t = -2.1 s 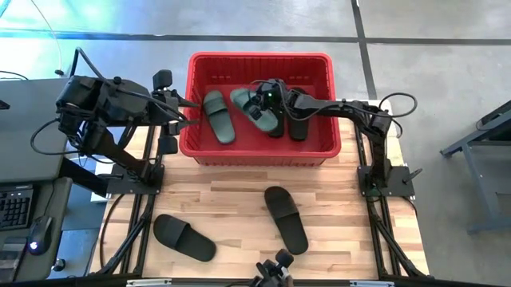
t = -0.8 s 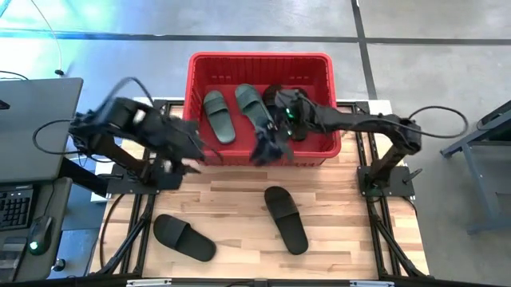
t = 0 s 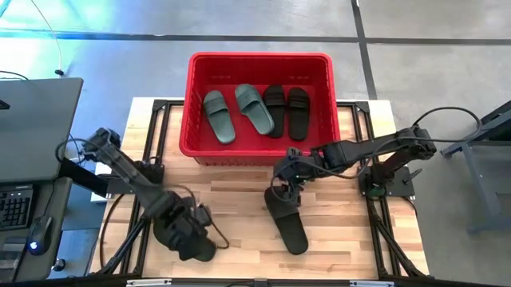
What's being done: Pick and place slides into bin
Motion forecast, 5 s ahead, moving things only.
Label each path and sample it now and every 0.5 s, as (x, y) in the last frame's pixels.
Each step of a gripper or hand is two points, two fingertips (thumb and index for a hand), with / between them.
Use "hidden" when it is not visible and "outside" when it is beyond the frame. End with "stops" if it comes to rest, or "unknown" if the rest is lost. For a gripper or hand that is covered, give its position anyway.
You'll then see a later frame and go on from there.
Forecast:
black slide: (184, 238) (184, 238) (184, 238) (184, 238) (180, 234) (182, 239) (195, 224) (224, 180) (237, 143) (231, 130) (235, 133)
robot's left gripper: (195, 232)/(197, 241) (182, 228)/(186, 236) (175, 227)/(180, 235) (180, 230)/(184, 237) (169, 219)/(174, 226) (171, 219)/(171, 220) (204, 220)/(204, 220) (240, 175)/(240, 175) (238, 113)/(238, 113) (227, 122)/(228, 122) (233, 122)/(236, 125)
robot's right gripper: (276, 188)/(277, 177) (275, 189)/(276, 177) (275, 189)/(276, 177) (275, 188)/(276, 177) (275, 189)/(276, 177) (275, 189)/(276, 178) (274, 185)/(276, 174) (298, 198)/(303, 187) (302, 209)/(308, 199) (299, 204)/(305, 194) (294, 207)/(297, 196)

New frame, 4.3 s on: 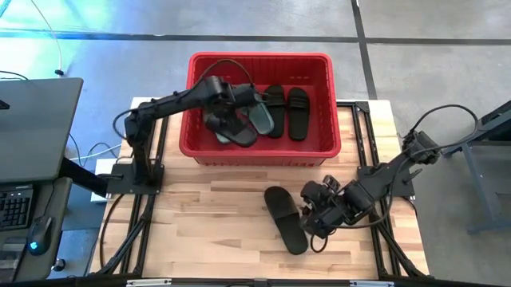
black slide: (230, 129) (234, 132) (237, 135) (239, 136) (239, 136) (240, 136) stops
black slide: (286, 219) (286, 220) (286, 221) (285, 218) (283, 214) (281, 210) (276, 201) (277, 159) (287, 119) (296, 134) (296, 139)
robot's left gripper: (225, 113)/(225, 113) (233, 123)/(235, 124) (234, 125)/(239, 132) (242, 118)/(248, 127) (260, 95)/(265, 105) (264, 93)/(268, 105) (266, 96)/(269, 108) (264, 74)/(266, 89) (254, 65)/(257, 81) (253, 69)/(255, 85) (251, 74)/(252, 90)
robot's right gripper: (300, 208)/(306, 198) (298, 206)/(302, 196) (293, 213)/(293, 202) (289, 221)/(288, 210) (287, 217)/(286, 206) (280, 208)/(281, 201) (277, 204)/(277, 204) (287, 144)/(287, 144) (302, 106)/(302, 106) (309, 130)/(309, 130) (294, 129)/(301, 127)

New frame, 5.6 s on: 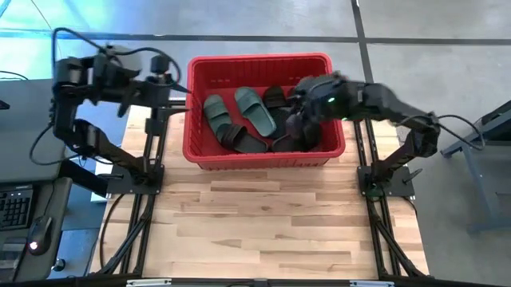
robot's left gripper: (192, 94)/(190, 109) (142, 94)/(143, 111) (146, 115)/(146, 131) (170, 131)/(170, 145) (173, 136)/(172, 149) (179, 137)/(178, 150) (192, 144)/(191, 156) (197, 147)/(196, 158) stops
robot's right gripper: (279, 109)/(285, 102) (305, 119)/(308, 109) (317, 139)/(314, 131) (327, 149)/(323, 142) (329, 150)/(324, 145) (330, 153)/(326, 147) (328, 154)/(323, 148) (325, 154)/(321, 148) (322, 154)/(319, 148) (335, 168)/(329, 161) (342, 168)/(335, 160)

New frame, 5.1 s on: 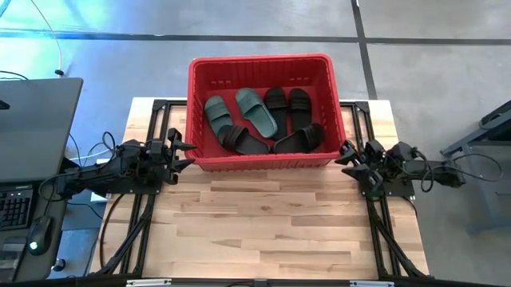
black slide: (299, 140) (299, 140) (299, 136) (299, 132) stops
robot's right gripper: (342, 169)/(336, 162) (363, 178)/(353, 170) (343, 177)/(335, 170) (333, 166)/(328, 160) (322, 165)/(321, 160) stops

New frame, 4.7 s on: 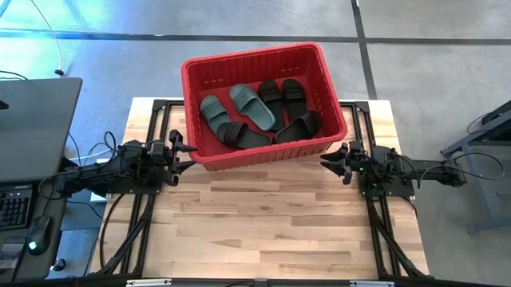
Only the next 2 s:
human hand: outside (3, 237)/(26, 220) (23, 236)/(33, 220) stops

